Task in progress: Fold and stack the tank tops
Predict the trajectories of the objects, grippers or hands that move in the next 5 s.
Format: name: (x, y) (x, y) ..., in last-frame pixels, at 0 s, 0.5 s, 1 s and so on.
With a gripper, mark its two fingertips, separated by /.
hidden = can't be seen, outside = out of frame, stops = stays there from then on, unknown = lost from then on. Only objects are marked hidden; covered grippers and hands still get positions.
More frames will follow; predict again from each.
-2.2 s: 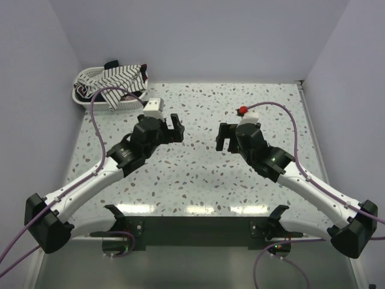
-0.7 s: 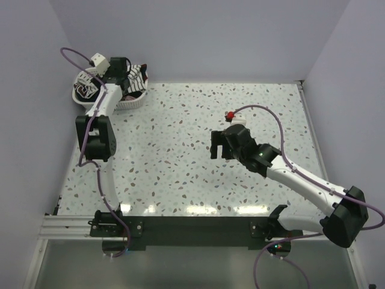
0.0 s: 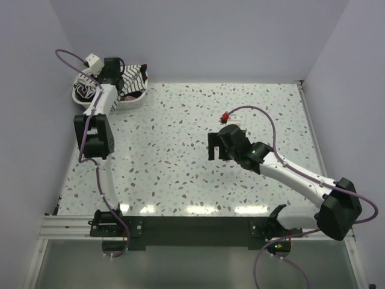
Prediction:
black-and-white striped tank top: (112, 83) (117, 79) (122, 75) (161, 101) (188, 127) (197, 134) (198, 134) (198, 133) (195, 133) (194, 132) (192, 132)
robot's left gripper: (102, 87)/(105, 84) (105, 72)/(105, 72) (133, 38)/(133, 38) (190, 64)/(190, 64) (217, 113)/(224, 113) (176, 124)/(185, 121) (182, 135)/(184, 134) (174, 133)/(176, 132) (173, 129)/(174, 128) (167, 126)/(168, 125) (165, 116)/(167, 115)
robot's right gripper: (210, 152)/(230, 150) (208, 150)/(228, 147) (212, 131)/(234, 131) (231, 123)/(254, 125) (230, 141)/(251, 144) (219, 146)/(237, 145) (218, 140)/(226, 138) (215, 140)/(224, 138) (210, 144)/(219, 142) (215, 142)/(215, 142) (205, 144)/(205, 144)

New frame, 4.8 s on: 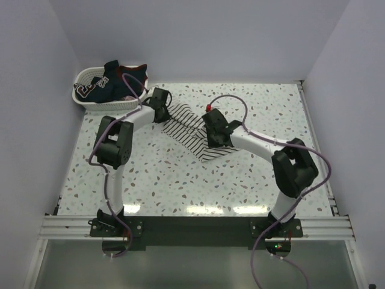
black-and-white striped tank top: (194, 131) (189, 132) (191, 135) (197, 137) (199, 137) (190, 134) (187, 136) stops
robot's left gripper: (164, 119)/(166, 119) (164, 103)/(167, 102) (164, 100)/(170, 98) (178, 118)/(181, 117) (173, 125)/(176, 124) (155, 114)/(157, 113) (154, 113)/(157, 112) (163, 132)/(167, 130) (165, 141)/(169, 138) (169, 144)/(172, 141) (172, 145)/(172, 145)
robot's right gripper: (212, 144)/(212, 144) (189, 148)/(189, 148) (234, 150)/(234, 150) (242, 154)/(242, 154) (249, 151)/(249, 151) (247, 164)/(247, 164) (237, 168)/(237, 168) (234, 165)/(234, 165) stops

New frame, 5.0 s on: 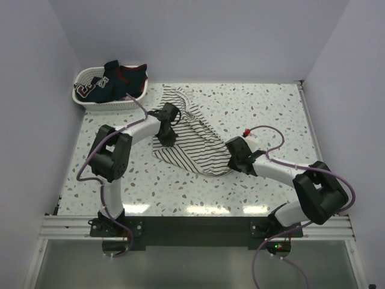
black-and-white striped tank top: (186, 137) (186, 137) (186, 137) (186, 137) (186, 137) (186, 136) (186, 136) (185, 137) (183, 149) stops
robot's left gripper: (172, 145)/(172, 145) (172, 143)/(174, 143) (174, 144)/(180, 139) (174, 146)/(178, 143) (171, 146)/(175, 143) (171, 144)/(175, 140) (173, 142)/(173, 142) (160, 153)/(160, 153) (148, 187)/(148, 187) (142, 195)/(148, 190) (143, 195)/(149, 190)
robot's right gripper: (233, 164)/(233, 164) (232, 163)/(232, 163) (232, 163)/(232, 163) (231, 163)/(231, 163) (231, 162)/(231, 162) (231, 162)/(231, 162) (231, 162)/(231, 162) (232, 164)/(232, 164) (238, 171)/(238, 171) (240, 173)/(246, 175) (238, 174)/(245, 175)

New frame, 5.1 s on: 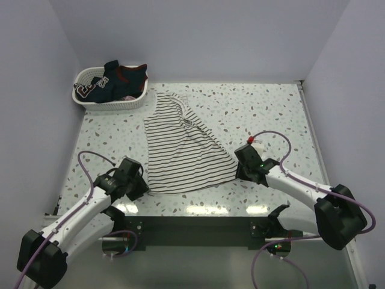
black-and-white striped tank top: (182, 152) (182, 152) (182, 152) (183, 151) (191, 133) (194, 137) (199, 87) (208, 74) (212, 122) (214, 147) (213, 151)
robot's left gripper: (143, 194)/(149, 190) (145, 194)/(149, 192) (148, 192)/(148, 192) (148, 188)/(148, 188) (126, 113)/(126, 113) (112, 68)/(112, 68) (158, 38)/(158, 38) (148, 31)/(148, 31) (160, 160)/(160, 160) (157, 179)/(157, 179) (156, 180)/(156, 180)
robot's right gripper: (239, 174)/(245, 175) (239, 173)/(245, 174) (238, 172)/(244, 173) (241, 171)/(241, 171) (259, 121)/(259, 121) (285, 85)/(285, 85) (244, 54)/(244, 54) (270, 58)/(270, 58) (252, 170)/(252, 170) (254, 188)/(255, 188) (257, 197)/(259, 199)

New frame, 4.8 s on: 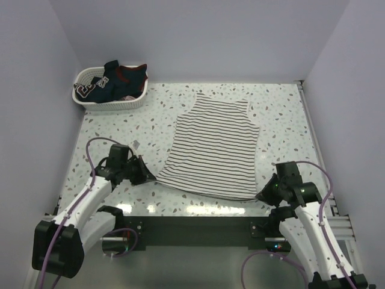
robot's left gripper: (155, 179)/(155, 179) (151, 182)/(158, 179) (165, 130)/(172, 127) (183, 123)/(188, 120) (175, 124)/(180, 120) (173, 131)/(179, 126) (172, 125)/(178, 121) (138, 106)/(144, 100) (138, 106)/(144, 101) (140, 113)/(145, 108) (153, 133)/(159, 128)
robot's right gripper: (256, 197)/(258, 198) (258, 196)/(261, 199) (252, 159)/(255, 162) (249, 133)/(252, 135) (245, 118)/(248, 119) (242, 114)/(251, 118) (202, 135)/(213, 136) (161, 180)/(168, 178) (159, 189)/(166, 186) (164, 190)/(166, 189) (177, 200)/(177, 200)

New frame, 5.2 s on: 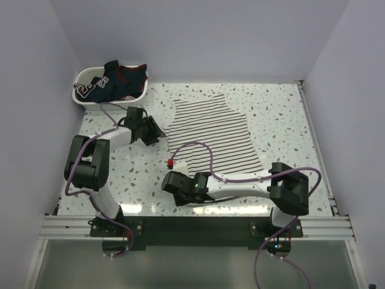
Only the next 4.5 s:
black-and-white striped tank top: (214, 151) (214, 151) (213, 151) (201, 153) (197, 154) (202, 153) (204, 154) (204, 154) (204, 154) (198, 154)
robot's left gripper: (159, 140)/(165, 136) (162, 130)/(167, 127) (163, 128)/(163, 128) (149, 127)/(149, 127) (155, 115)/(155, 115) (177, 115)/(177, 115) (182, 119)/(182, 119) (182, 116)/(189, 113) (184, 120)/(188, 119) (180, 124)/(184, 122)
robot's right gripper: (178, 200)/(178, 200) (178, 200)/(178, 200) (178, 201)/(178, 201) (161, 207)/(161, 207) (161, 199)/(161, 199) (181, 200)/(181, 200) (192, 202)/(192, 202) (199, 196)/(205, 196) (195, 188)/(202, 187) (185, 192)/(190, 190)

